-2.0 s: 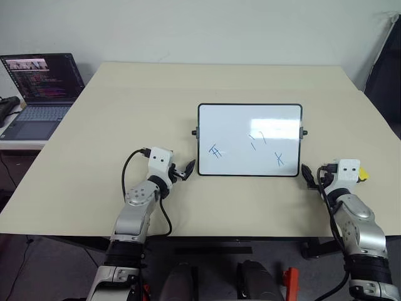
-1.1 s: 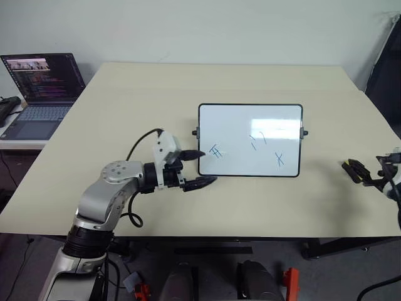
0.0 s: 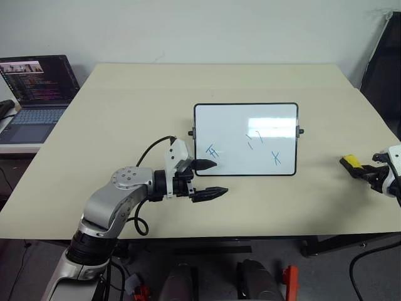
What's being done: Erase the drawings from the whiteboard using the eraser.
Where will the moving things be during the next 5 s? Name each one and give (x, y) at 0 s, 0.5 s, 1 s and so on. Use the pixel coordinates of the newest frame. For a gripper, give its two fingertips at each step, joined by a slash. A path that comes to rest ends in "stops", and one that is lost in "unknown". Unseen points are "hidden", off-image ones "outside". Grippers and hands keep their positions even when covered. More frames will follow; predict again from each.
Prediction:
yellow and black eraser: (352, 166) (349, 134) (224, 137) (218, 135) (214, 173) (252, 146) (323, 160) (323, 156) (321, 146) (320, 142) (256, 124)
left gripper: (228, 189)/(217, 164) (198, 177)/(185, 156) (183, 178)/(168, 157) (185, 177)/(170, 154) (186, 177)/(170, 154) (187, 170)/(172, 145) (185, 161)/(171, 135) (188, 159)/(174, 133) (190, 157)/(176, 131) (193, 152)/(179, 125) (197, 159)/(184, 132)
right gripper: (350, 169)/(362, 166) (348, 142)/(360, 134) (220, 144)/(231, 133) (217, 140)/(225, 130) (216, 178)/(221, 167) (249, 154)/(259, 142) (322, 168)/(330, 156) (323, 164)/(330, 151) (321, 155)/(329, 142) (320, 152)/(327, 139) (256, 132)/(263, 121)

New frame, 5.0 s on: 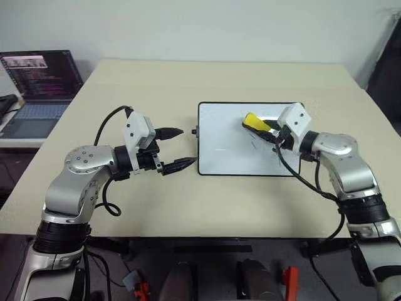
yellow and black eraser: (256, 124) (266, 122) (252, 148) (259, 140) (286, 127) (310, 139) (335, 151) (330, 149) (292, 140) (271, 164) (281, 164)
left gripper: (197, 159)/(184, 132) (195, 160)/(182, 133) (195, 159)/(182, 133) (197, 159)/(183, 132) (197, 158)/(183, 131) (192, 158)/(179, 131) (188, 159)/(175, 132) (188, 159)/(175, 132) (195, 164)/(183, 137) stops
right gripper: (256, 132)/(263, 121) (266, 129)/(273, 118) (251, 155)/(257, 143) (259, 147)/(265, 136) (285, 134)/(293, 123) (310, 147)/(318, 135) (335, 160)/(343, 147) (331, 158)/(338, 145) (291, 149)/(301, 139) (271, 172)/(279, 161) (279, 171)/(287, 161)

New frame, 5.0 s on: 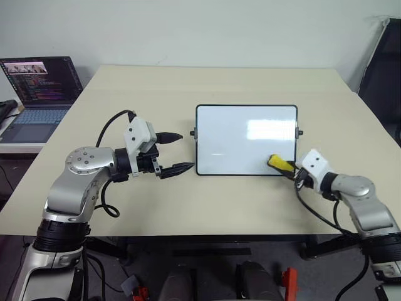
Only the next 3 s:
yellow and black eraser: (281, 164) (300, 152) (366, 152) (358, 165) (358, 165) (364, 169) (364, 169)
left gripper: (195, 164)/(183, 137) (197, 162)/(185, 135) (225, 174)/(217, 145) (224, 176)/(216, 146) (221, 174)/(212, 145) (179, 133)/(155, 119) (180, 139)/(155, 132)
right gripper: (279, 171)/(287, 161) (298, 161)/(308, 151) (364, 161)/(376, 155) (357, 170)/(368, 166) (347, 167)/(371, 164) (327, 134)/(353, 132) (313, 144)/(337, 145)

